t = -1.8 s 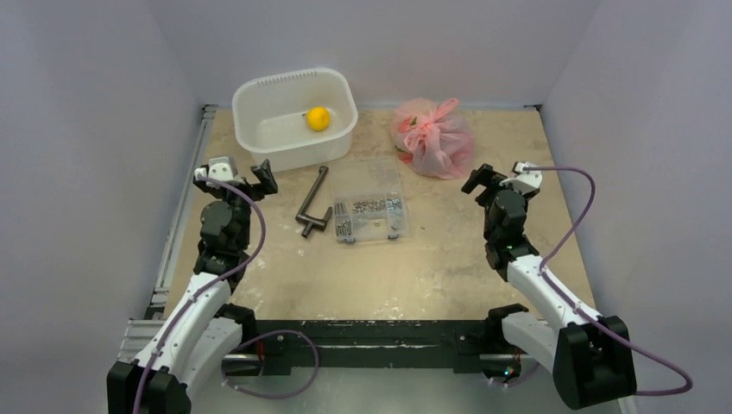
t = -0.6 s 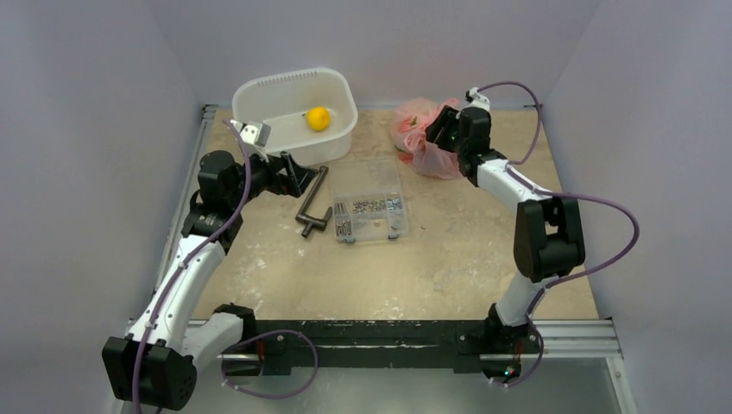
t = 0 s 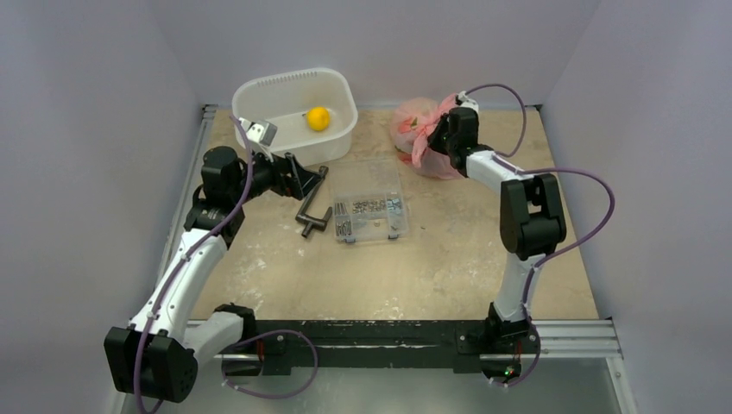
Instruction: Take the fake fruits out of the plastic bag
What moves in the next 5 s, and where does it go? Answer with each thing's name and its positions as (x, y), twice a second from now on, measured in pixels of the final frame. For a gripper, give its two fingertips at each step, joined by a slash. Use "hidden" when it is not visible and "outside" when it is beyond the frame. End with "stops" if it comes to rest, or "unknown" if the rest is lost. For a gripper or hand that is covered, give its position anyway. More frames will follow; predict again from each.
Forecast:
pink plastic bag: (430, 138) (440, 174) (450, 213) (456, 232) stops
robot's left gripper: (300, 165)/(323, 175) (304, 166)/(326, 176) (345, 186)/(363, 199) (415, 200)/(437, 216) (436, 206)/(454, 222) (446, 215)/(453, 222) (448, 214)/(448, 214) (433, 196)/(433, 196) (440, 205)/(440, 205) stops
robot's right gripper: (430, 137)/(431, 137) (454, 177)/(454, 177) (464, 221)/(464, 221) (462, 245)/(471, 251) (461, 236)/(470, 241) (463, 236)/(465, 237) (471, 236)/(471, 236) (493, 241)/(493, 241) (474, 218)/(497, 233) (460, 223)/(481, 231) (449, 230)/(470, 231)

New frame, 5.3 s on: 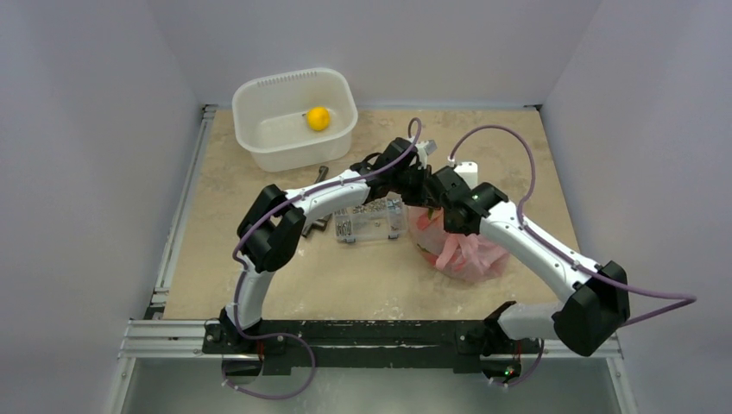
pink plastic bag: (459, 238) (458, 240) (456, 243) (455, 245) (455, 242) (454, 229) (448, 217) (448, 219) (450, 218) stops
robot's left gripper: (441, 208)/(441, 208) (443, 204)/(443, 204) (429, 185)/(450, 198) (455, 197)/(463, 213) (455, 198)/(456, 199) (440, 160)/(440, 160) (438, 173)/(438, 173) (427, 176)/(436, 174) (421, 174)/(444, 191) (439, 160)/(461, 181) (443, 151)/(465, 172)
robot's right gripper: (460, 225)/(463, 225) (474, 218)/(474, 218) (470, 220)/(470, 220) (469, 221)/(469, 221) (470, 222)/(470, 222) (480, 226)/(481, 227) (461, 200)/(488, 213) (458, 194)/(484, 208) (455, 187)/(469, 193) (463, 193)/(463, 193) (467, 191)/(467, 191)

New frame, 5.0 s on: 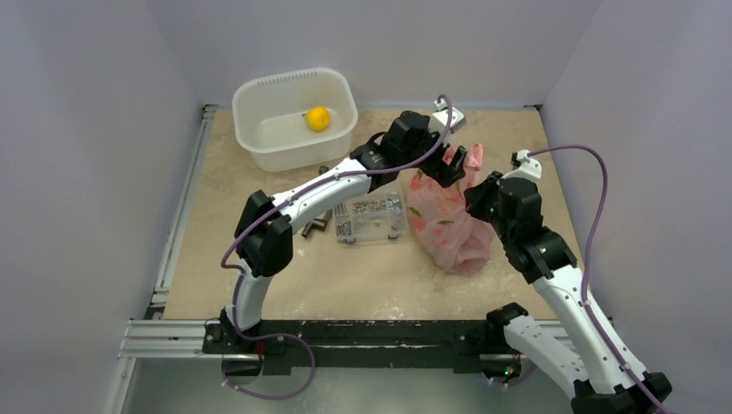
pink plastic bag: (451, 213) (452, 213) (454, 208) (456, 207) (456, 207) (456, 207) (457, 207) (460, 194) (464, 190) (461, 212) (461, 220)
robot's left gripper: (442, 151)/(465, 172) (452, 147)/(473, 168) (468, 139)/(469, 140) (432, 152)/(452, 171) (434, 156)/(456, 168) (432, 163)/(455, 168) (457, 174)/(467, 176) (449, 89)/(449, 89) (447, 89)/(447, 89) (445, 113)/(450, 111) (407, 144)/(425, 148)
robot's right gripper: (467, 191)/(467, 191) (468, 193)/(468, 193) (474, 184)/(474, 184) (479, 176)/(479, 176) (479, 178)/(479, 178) (481, 182)/(481, 182) (479, 183)/(479, 183) (510, 167)/(510, 167) (522, 176)/(522, 176) (477, 204)/(493, 210) (475, 179)/(510, 186)

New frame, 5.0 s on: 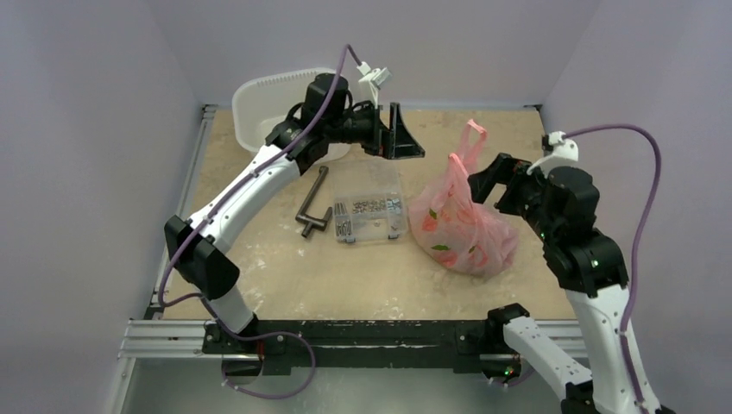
pink plastic bag: (461, 220) (461, 219) (468, 207) (472, 198) (470, 199) stops
yellow oblong fake fruit: hidden hidden hidden (471, 201) (463, 196) stops
robot's left gripper: (406, 147)/(424, 153) (427, 194)/(445, 203) (445, 187)/(445, 187) (452, 140)/(452, 140) (402, 176)/(423, 174) (427, 193)/(444, 189) (439, 187)/(444, 186) (433, 183)/(433, 183) (436, 181)/(436, 181) (440, 167)/(440, 167) (441, 169)/(441, 169)
robot's right gripper: (471, 177)/(506, 184) (454, 176)/(472, 178) (485, 177)/(485, 177) (511, 187)/(511, 187) (468, 214)/(468, 214) (467, 212)/(467, 212) (456, 221)/(462, 221) (463, 212)/(492, 212) (456, 170)/(486, 176) (481, 223)/(481, 223) (462, 258)/(467, 259)

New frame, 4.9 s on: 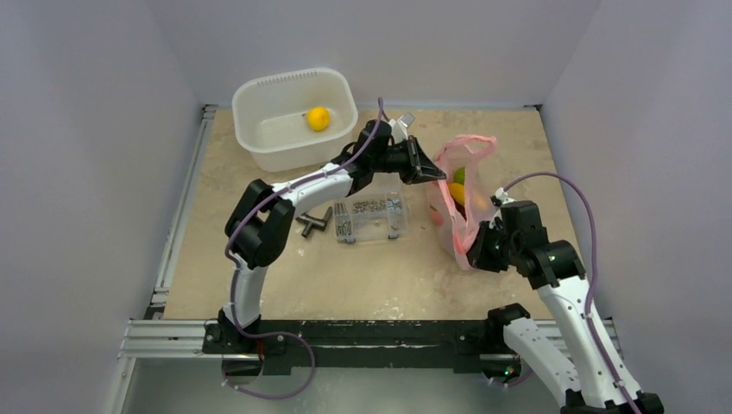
pink plastic bag: (465, 202) (465, 200) (465, 202) (460, 207) (456, 214) (454, 215) (452, 215) (451, 209) (451, 204) (453, 204) (461, 206)
yellow oblong fake fruit: (459, 194) (454, 194) (454, 194) (451, 191) (442, 192) (437, 193) (436, 194) (436, 197) (436, 199) (439, 201) (452, 196)
robot's left gripper: (444, 174)/(444, 174) (427, 165)/(427, 165) (427, 166)/(427, 166) (428, 163)/(428, 163) (425, 174)/(425, 174) (423, 177)/(423, 177) (423, 178)/(423, 178) (410, 189)/(410, 189) (389, 197)/(389, 197) (376, 213)/(392, 216) (424, 222)/(438, 236)
robot's right gripper: (464, 260)/(464, 261) (468, 223)/(494, 230) (461, 171)/(496, 178) (444, 240)/(448, 241) (437, 237)/(457, 242) (440, 202)/(461, 206) (450, 204)/(466, 209) (490, 188)/(490, 188) (509, 148)/(509, 148) (489, 165)/(489, 165) (469, 175)/(505, 184)

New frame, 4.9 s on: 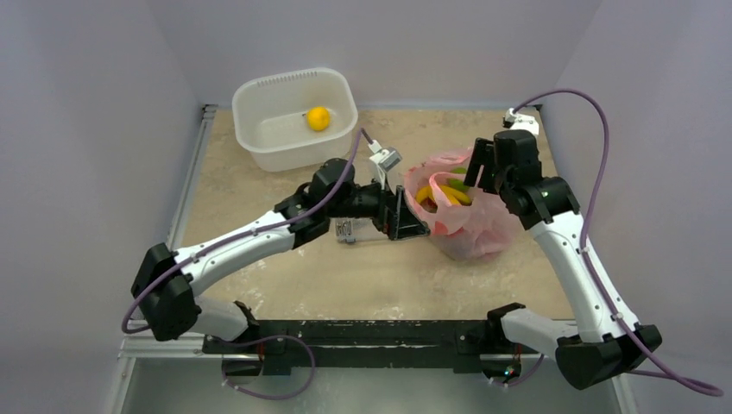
pink plastic bag: (461, 206) (460, 206) (456, 208) (450, 214) (449, 218) (448, 222) (447, 223) (446, 222) (449, 218) (448, 214) (446, 209)
yellow oblong fake fruit: (453, 196) (447, 198) (443, 199) (445, 201) (447, 203) (450, 206) (448, 208) (443, 210) (443, 208) (434, 211) (418, 218)
robot's left gripper: (414, 217)/(429, 232) (426, 226)/(439, 242) (413, 218)/(430, 237) (433, 218)/(446, 228) (441, 221)/(453, 228) (438, 222)/(454, 230) (438, 213)/(446, 216) (426, 216)/(451, 209) (435, 209)/(451, 198) (433, 205)/(442, 199) (441, 215)/(445, 209)
robot's right gripper: (473, 172)/(502, 178) (459, 188)/(491, 206) (465, 212)/(465, 212) (475, 266)/(475, 266) (463, 248)/(482, 258) (464, 253)/(473, 257) (468, 255)/(468, 255) (467, 254)/(467, 254) (468, 252)/(468, 252) (470, 242)/(470, 242) (472, 231)/(472, 231)

